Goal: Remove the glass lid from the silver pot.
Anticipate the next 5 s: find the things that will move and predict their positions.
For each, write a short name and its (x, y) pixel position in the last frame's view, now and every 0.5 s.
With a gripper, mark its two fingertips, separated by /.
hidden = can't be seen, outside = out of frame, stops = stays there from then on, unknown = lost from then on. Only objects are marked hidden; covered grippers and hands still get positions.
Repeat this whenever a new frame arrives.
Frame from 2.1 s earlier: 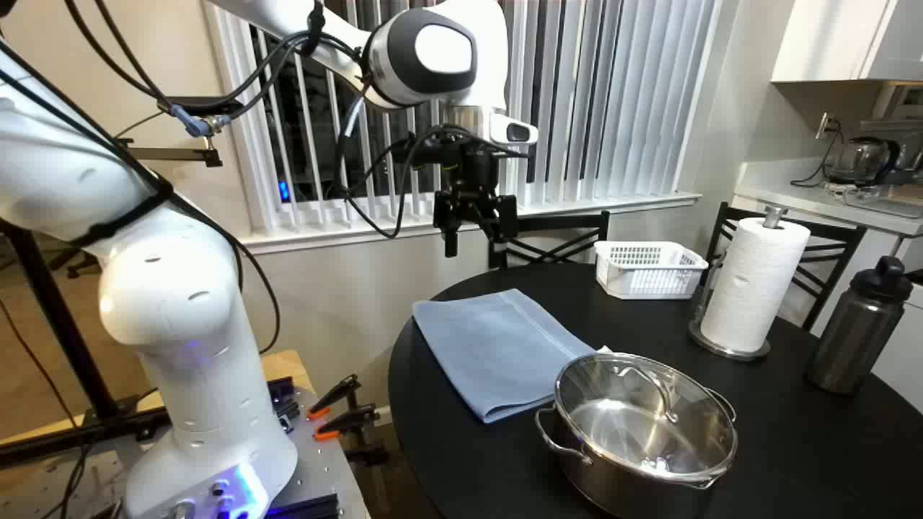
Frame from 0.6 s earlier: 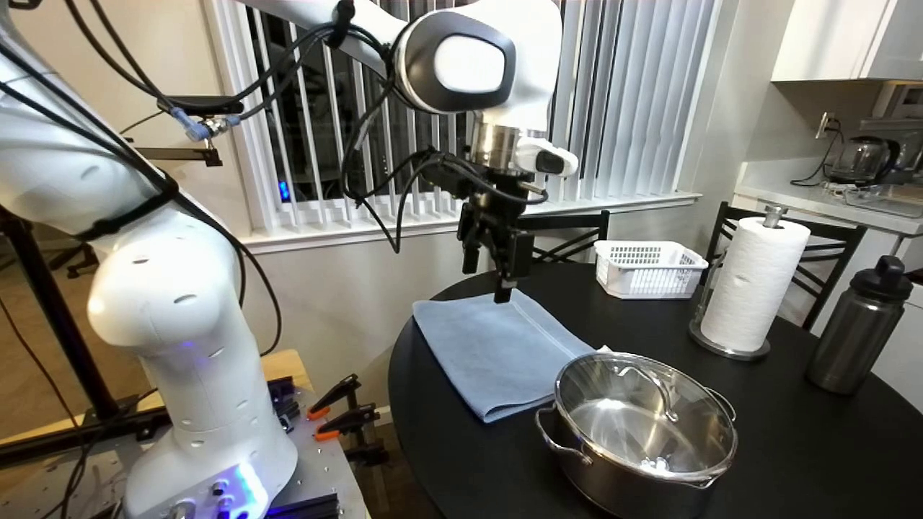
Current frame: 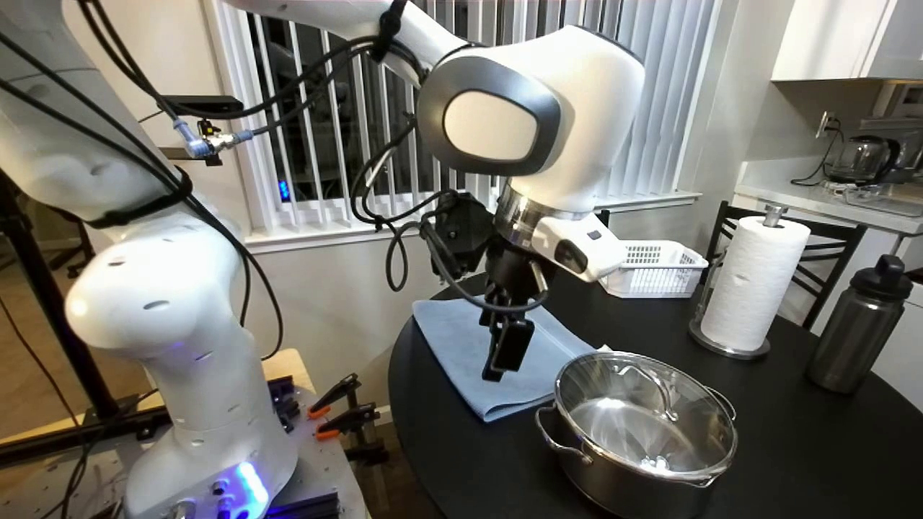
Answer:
gripper: (489, 380)/(486, 331) (503, 420)/(524, 355) (508, 418)/(534, 355) (625, 433)/(670, 369) (641, 433)/(687, 371) (641, 433)/(687, 371) (641, 433)/(687, 371) (641, 431)/(687, 370) (650, 328)/(696, 292) (651, 365)/(704, 344) (645, 386)/(693, 366)

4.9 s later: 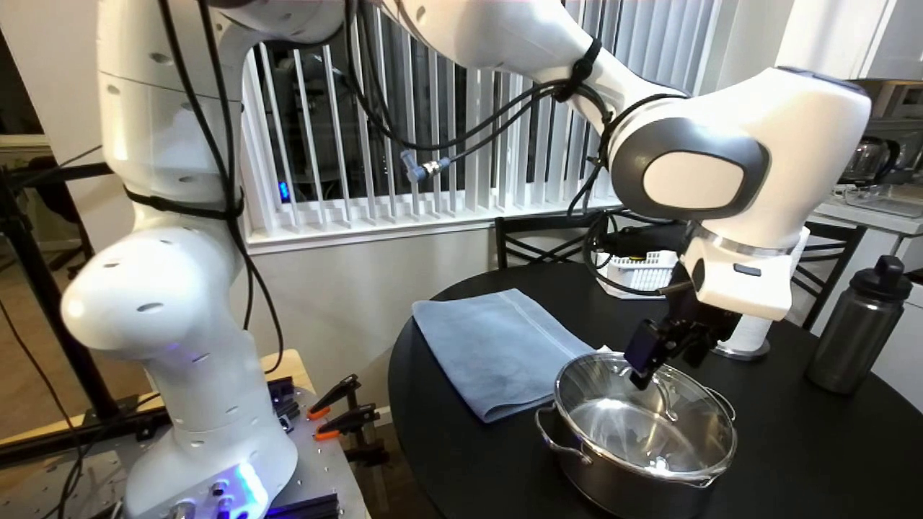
glass lid: (645, 412) (645, 412) (645, 412) (645, 412) (645, 412) (645, 412) (645, 412) (645, 412) (641, 414) (643, 404) (626, 338)
gripper: (638, 385)/(688, 367) (667, 390)/(706, 364) (651, 387)/(685, 362) (643, 389)/(681, 368) (619, 374)/(658, 357) (617, 373)/(657, 356) (618, 384)/(660, 369) (631, 399)/(660, 388) (645, 395)/(653, 392) (649, 385)/(657, 381) (638, 308)/(645, 304)

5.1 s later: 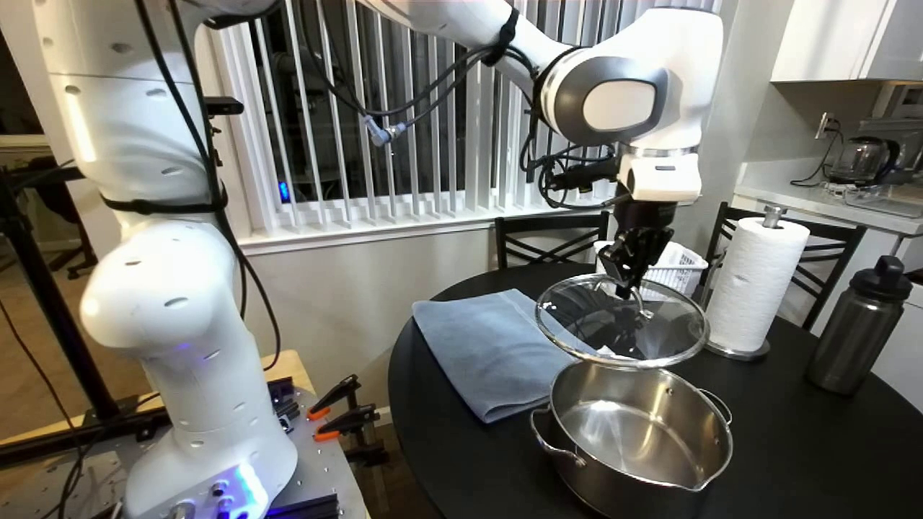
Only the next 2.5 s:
glass lid: (622, 320) (554, 307) (522, 323) (522, 326) (519, 328) (520, 339)
gripper: (622, 297)/(629, 293) (558, 286)/(562, 282) (526, 306)/(529, 302) (523, 308)/(525, 303) (525, 312)/(527, 308) (526, 318)/(528, 314)

